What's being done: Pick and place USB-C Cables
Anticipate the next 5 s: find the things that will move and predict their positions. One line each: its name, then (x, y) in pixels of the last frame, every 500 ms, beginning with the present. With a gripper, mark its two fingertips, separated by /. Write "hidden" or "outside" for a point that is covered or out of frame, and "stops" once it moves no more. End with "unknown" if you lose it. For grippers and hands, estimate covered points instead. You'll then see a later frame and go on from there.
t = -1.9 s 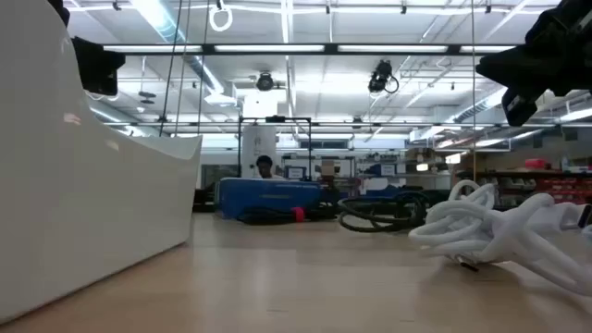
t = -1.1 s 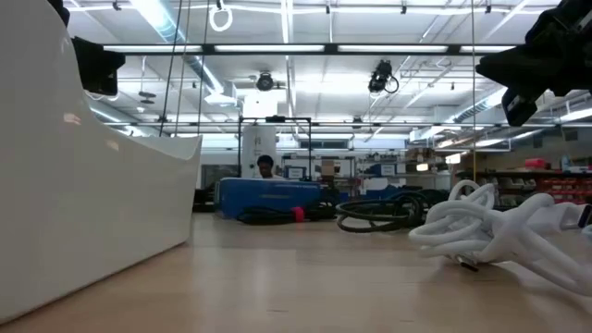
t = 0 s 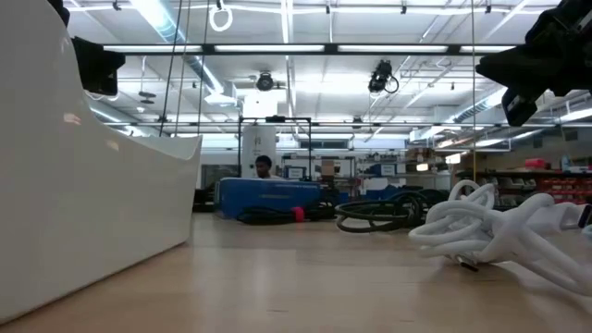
right gripper: (481, 61)/(475, 69) (481, 61)/(475, 69) (481, 61)/(475, 69) (481, 61)/(475, 69) (481, 61)/(475, 69) (481, 61)/(475, 69) (481, 61)/(475, 69) (480, 53)/(475, 61) (482, 17)/(475, 25) (475, 21)/(468, 29) (458, 100)/(459, 106)

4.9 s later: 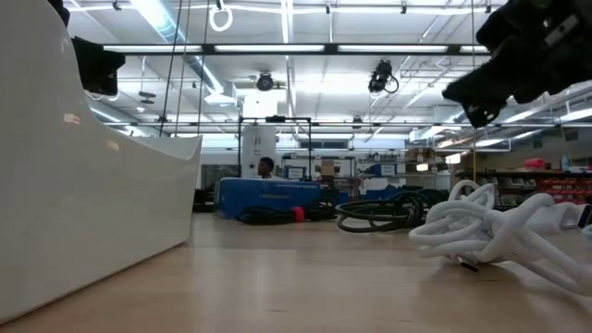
white bundled cable: (503, 236) (503, 236) (503, 236) (489, 225) (435, 182) (282, 48) hidden hidden hidden (130, 122) hidden
right gripper: (449, 87)/(443, 95) (496, 153)/(522, 147) (462, 193)/(512, 193) (440, 211)/(498, 215) (450, 171)/(475, 169) (270, 32)/(276, 40) outside outside outside (72, 93)/(79, 100) (111, 80)/(117, 87)

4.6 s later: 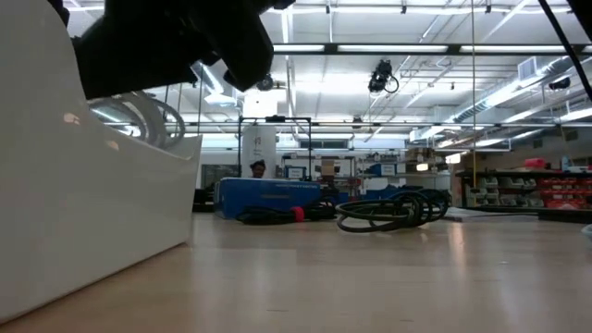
black cable with red strap: (288, 214) (288, 214) (288, 214) (288, 214) (288, 214) (288, 214) (285, 206) (246, 149) (199, 58) (183, 21) (167, 10)
right gripper: (72, 93)/(79, 100) (121, 76)/(127, 84) (170, 60)/(175, 68) (227, 87)/(233, 93) (296, 178)/(305, 181) (298, 203)/(307, 206) (291, 208)/(298, 211) (245, 154)/(252, 157) outside outside outside

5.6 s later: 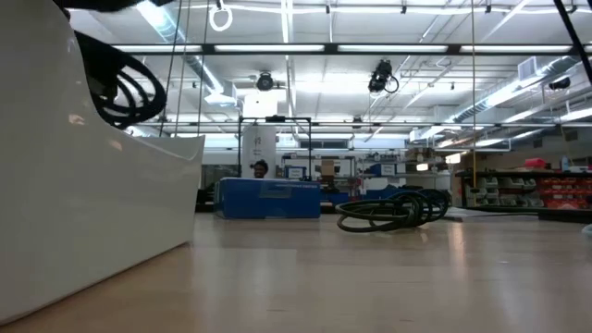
black cable with red strap: (107, 80) (135, 115) hidden hidden hidden hidden hidden hidden hidden hidden hidden
right gripper: (44, 32)/(51, 39) (91, 104)/(100, 112) (199, 116)/(212, 119) (306, 128)/(325, 126) (414, 141)/(438, 133) (491, 161)/(530, 163) outside outside outside outside outside

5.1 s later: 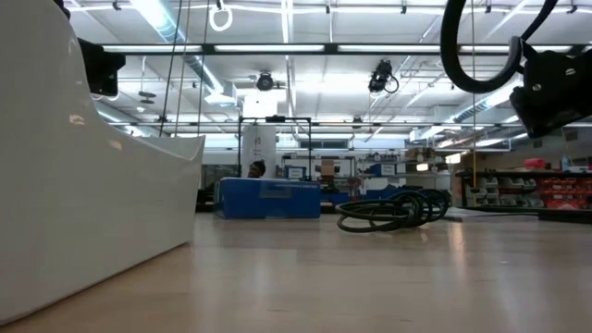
white coiled cable: hidden hidden hidden (564, 92) (506, 35) hidden hidden hidden (105, 16) hidden hidden
right gripper: outside outside outside (569, 92)/(572, 98) (470, 44)/(479, 46) outside outside outside outside outside outside

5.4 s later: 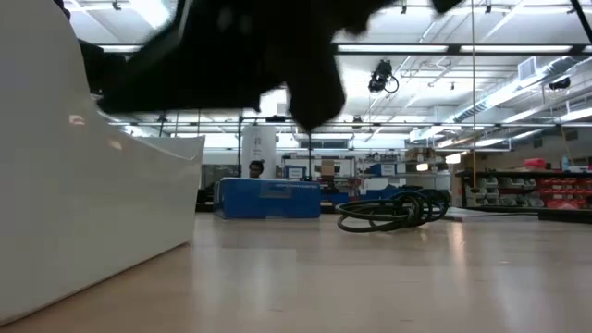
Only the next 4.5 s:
black coiled cable: (394, 211) (394, 211) (394, 211) (395, 211) (390, 207) (331, 166) (227, 75) (136, 51) (115, 92) (130, 92)
white plastic bin: (84, 180) (84, 180) (84, 180) (84, 180) (84, 180) (84, 180) (84, 180) (84, 180) (93, 175) (99, 172)
right gripper: (105, 91)/(100, 107) (296, 94)/(308, 109) (364, 134)/(379, 140) (382, 189)/(395, 192) (381, 212)/(391, 216) (316, 156)/(323, 163) (244, 64)/(251, 74) outside (100, 89)/(106, 99) outside

